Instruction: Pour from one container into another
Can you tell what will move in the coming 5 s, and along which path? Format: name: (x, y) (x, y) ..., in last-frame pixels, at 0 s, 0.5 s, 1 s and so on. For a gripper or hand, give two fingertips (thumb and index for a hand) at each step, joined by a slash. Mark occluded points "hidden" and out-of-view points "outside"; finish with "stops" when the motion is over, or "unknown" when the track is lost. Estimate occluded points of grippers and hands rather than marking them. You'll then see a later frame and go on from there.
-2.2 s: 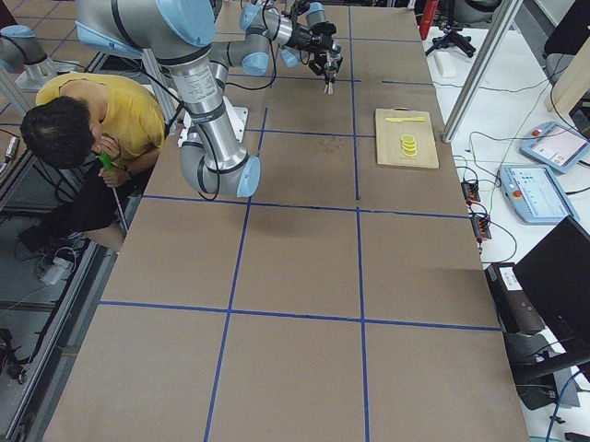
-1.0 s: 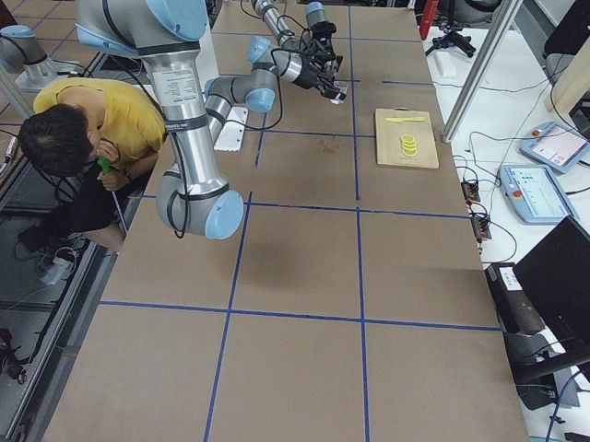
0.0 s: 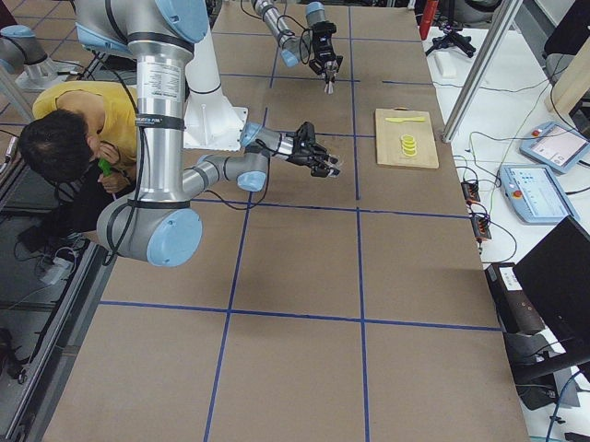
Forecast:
small clear glass cup: (334, 166) (326, 182) (319, 196) (317, 203) stops
robot's right gripper: (338, 163)/(339, 172) (330, 182)/(331, 192) (323, 195)/(324, 205) (322, 203)/(323, 213) (320, 201)/(322, 212) (319, 198)/(320, 213) (319, 186)/(322, 204) (332, 169)/(337, 187) (360, 172)/(366, 188) (377, 206)/(388, 224) (352, 253)/(363, 283)

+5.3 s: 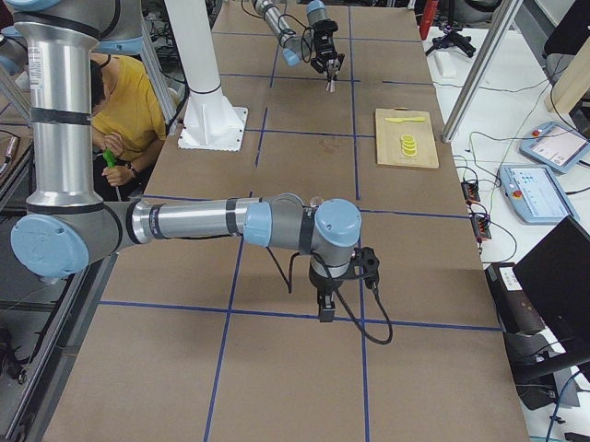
metal jigger: (331, 76) (335, 62) (339, 47) (341, 32) (339, 18) (340, 19) (342, 20) (343, 23) (342, 27) (340, 34) (337, 37)
green-handled reacher tool: (117, 191) (119, 192) (120, 193) (122, 193) (120, 194) (115, 195) (111, 197) (110, 196) (109, 194) (107, 199) (97, 218)
robot's left gripper: (334, 83)/(329, 83) (340, 72)/(335, 73) (348, 54)/(344, 55) (342, 39)/(338, 40) (344, 18)/(341, 19) (350, 15)/(347, 16) (344, 26)/(343, 27) (345, 24)/(345, 26) (345, 31)/(344, 33) (340, 40)/(340, 42) (339, 38)/(339, 39)
robot's right gripper: (320, 282)/(324, 315) (303, 295)/(304, 329) stops

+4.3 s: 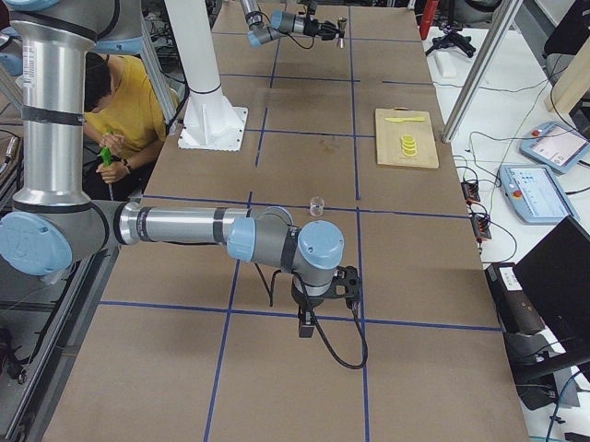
metal jigger: (341, 33) (338, 36) (335, 39) (331, 44) (327, 51) (323, 57) (319, 62) (316, 64) stops
green-handled reacher tool: (111, 192) (101, 211) (91, 230) (78, 235) (62, 235) hidden hidden hidden hidden hidden hidden
hand on the left: (106, 146)/(115, 154) (105, 148)/(114, 157) (104, 150)/(113, 159) (99, 154)/(107, 163) (92, 157)/(100, 166) (87, 167)/(94, 176) (83, 180)/(89, 187) (82, 181)/(87, 189) outside outside outside
hand on the right: (106, 163)/(97, 168) (106, 168)/(98, 176) (105, 173)/(99, 184) (107, 178)/(100, 188) (110, 183)/(101, 191) (115, 188)/(107, 196) (121, 192)/(116, 201) stops
robot's left gripper: (343, 37)/(342, 39) (339, 39)/(339, 41) (338, 41)/(338, 43) (333, 49)/(332, 51) (327, 56)/(327, 58) (325, 61)/(324, 63) (320, 65)/(320, 68) (318, 68)/(317, 70) stops

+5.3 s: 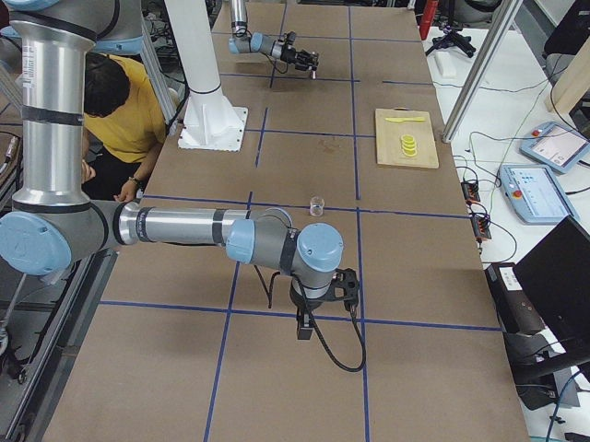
green-handled reacher tool: (37, 249) (69, 227) (102, 205) (113, 196) (115, 192) stops
hand on the left: (84, 168)/(88, 180) (92, 164)/(98, 174) (99, 160)/(108, 169) (103, 156)/(113, 163) (106, 150)/(116, 158) (108, 152)/(119, 159) (111, 153)/(121, 161) (109, 152)/(120, 160) (109, 151)/(119, 159) stops
robot's left gripper: (316, 68)/(315, 72) (316, 65)/(314, 71) (317, 55)/(314, 63) (318, 40)/(314, 47) (319, 32)/(314, 41) (316, 45)/(306, 51) (321, 55)/(308, 64) (349, 49)/(335, 61) (375, 29)/(360, 41) outside outside

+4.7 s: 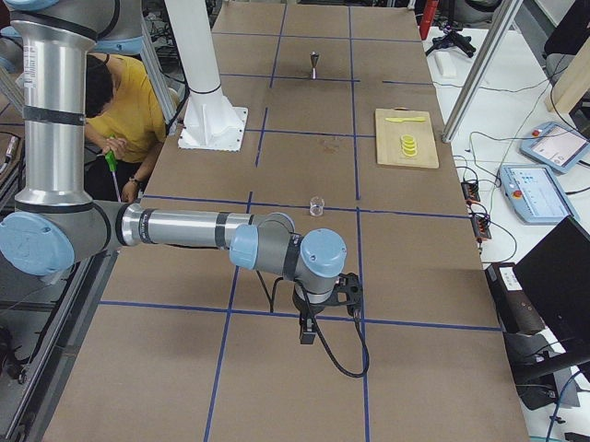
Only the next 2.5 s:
hand on the left: (110, 149)/(120, 156) (113, 148)/(123, 154) (117, 146)/(126, 152) (119, 145)/(127, 152) (115, 149)/(117, 159) (111, 153)/(108, 166)

